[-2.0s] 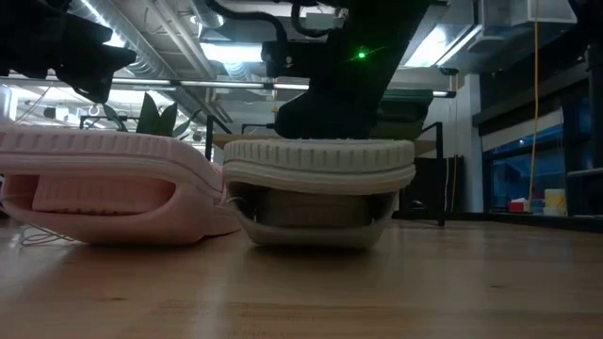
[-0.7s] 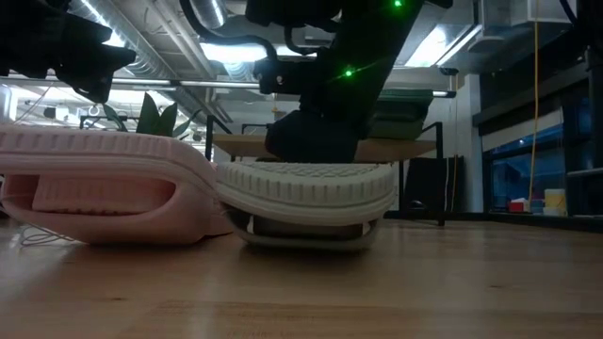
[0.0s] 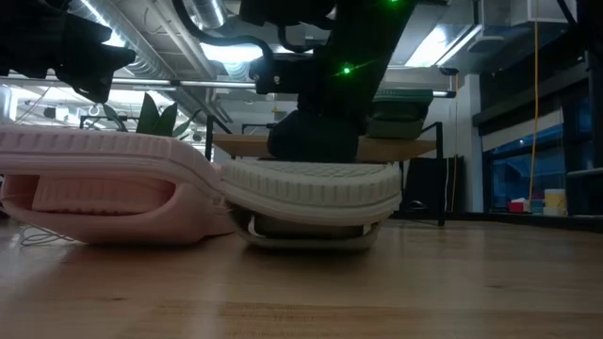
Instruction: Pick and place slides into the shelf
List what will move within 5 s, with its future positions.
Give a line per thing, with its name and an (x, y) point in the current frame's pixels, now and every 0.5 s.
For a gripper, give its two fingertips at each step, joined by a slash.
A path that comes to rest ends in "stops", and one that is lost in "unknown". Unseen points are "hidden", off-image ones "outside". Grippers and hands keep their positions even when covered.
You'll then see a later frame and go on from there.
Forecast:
beige pair of slides: (311, 203) (307, 152) (314, 38) (316, 29) (322, 16) (331, 9) (331, 26) (331, 36) (331, 46) (332, 59) (331, 78)
robot's right gripper: (303, 181)/(303, 181) (303, 127)/(303, 127) (305, 39)/(305, 39) (320, 33)/(320, 33) outside outside (323, 27)/(323, 27) (320, 48)/(320, 48) (323, 59)/(323, 59) (326, 63)/(326, 63) (323, 83)/(324, 83)

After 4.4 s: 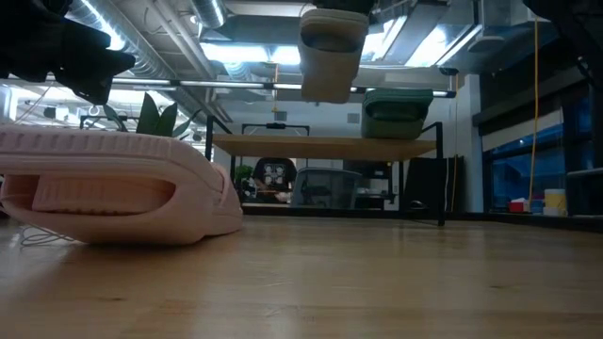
beige pair of slides: (332, 55) (331, 74) (331, 94) (331, 106) (332, 106) (332, 106) (328, 110) stops
robot's right gripper: (324, 62)/(324, 62) (324, 77)/(324, 77) (325, 100)/(325, 100) (323, 104)/(323, 104) (324, 105)/(324, 105) (325, 105)/(325, 105) (326, 114)/(326, 114) (324, 120)/(325, 120) (324, 120)/(325, 120) (321, 120)/(325, 119) (318, 114)/(322, 114)

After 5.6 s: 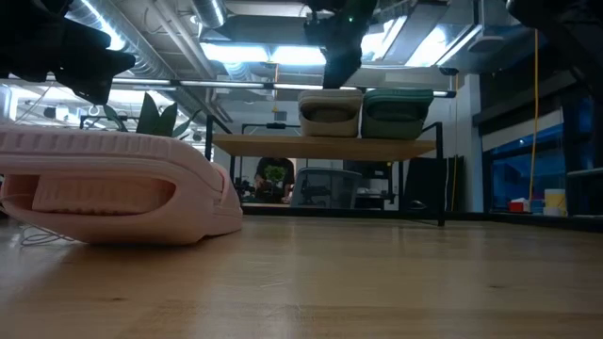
robot's left gripper: (131, 58)/(109, 42) (131, 58)/(109, 41) (125, 53)/(100, 34) (121, 51)/(94, 30) (148, 16)/outside (197, 39)/(191, 33) (195, 73)/(186, 67) (168, 82)/(154, 75) (161, 134)/(145, 137) (165, 133)/(150, 135) (181, 126)/(167, 130)
robot's right gripper: (320, 92)/(325, 95) (302, 39)/(303, 47) (279, 9)/(282, 20) outside outside/(402, 8) (434, 36)/(425, 51) (445, 59)/(436, 69) (453, 55)/(444, 69) stops

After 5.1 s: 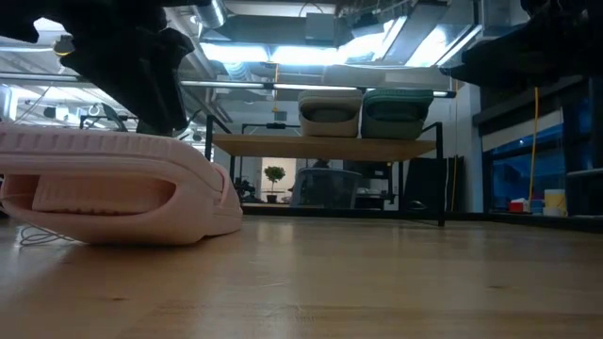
robot's left gripper: (182, 126)/(167, 129) (185, 126)/(166, 131) (187, 126)/(166, 131) (195, 138)/(183, 148) (196, 145)/(184, 160) (195, 152)/(184, 169) (200, 152)/(190, 173) (198, 167)/(188, 192) (197, 167)/(191, 192) (195, 177)/(191, 193) (193, 188)/(192, 189)
robot's right gripper: (453, 54)/(444, 68) (454, 53)/(444, 68) (454, 56)/(444, 70) (455, 61)/(445, 75) stops

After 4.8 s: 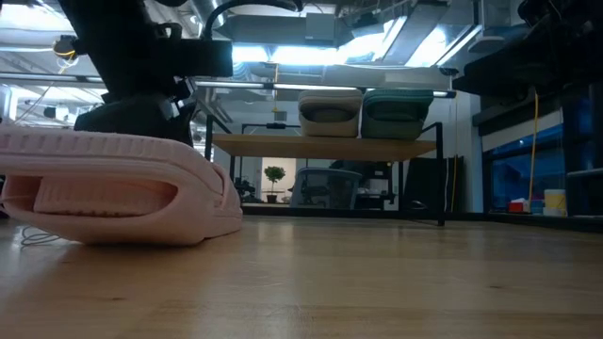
pink pair of slides: (113, 187) (113, 187) (130, 121) (147, 54) (175, 38) (208, 18) (227, 9) (233, 17) (246, 36) (259, 54) (263, 70)
robot's left gripper: (195, 184)/(193, 190) (192, 189)/(192, 189) (198, 136)/(198, 136) (198, 69)/(198, 69) (203, 31)/(203, 31) (225, 25)/(225, 25) outside (243, 18)/(243, 18) (254, 47)/(254, 47) (265, 50)/(265, 50) (267, 77)/(267, 77)
robot's right gripper: (455, 66)/(445, 79) (455, 66)/(445, 79) (455, 66)/(445, 79) (455, 66)/(445, 79) (455, 66)/(445, 79) (455, 66)/(445, 80) (455, 68)/(446, 81) (455, 69)/(446, 82) (455, 69)/(446, 82) (457, 76)/(447, 88) (458, 82)/(448, 95)

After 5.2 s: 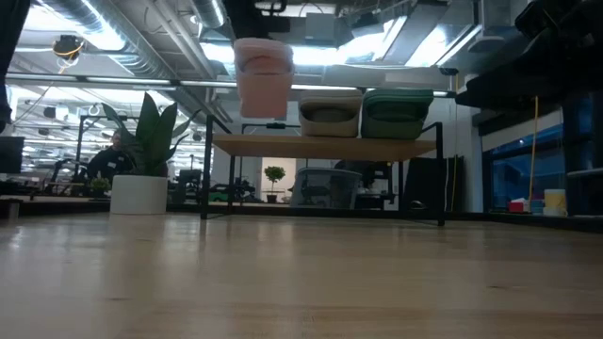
pink pair of slides: (264, 77) (265, 91) (267, 100) (264, 105) (262, 108) (260, 110) (257, 110) (255, 107) stops
robot's left gripper: (265, 84)/(265, 84) (266, 96)/(266, 96) (269, 109)/(269, 109) (267, 115)/(267, 115) (265, 122)/(265, 122) (263, 121)/(264, 124) (258, 121)/(260, 124) (263, 112)/(264, 114) (260, 112)/(260, 114) (261, 102)/(261, 104) (266, 62)/(266, 60)

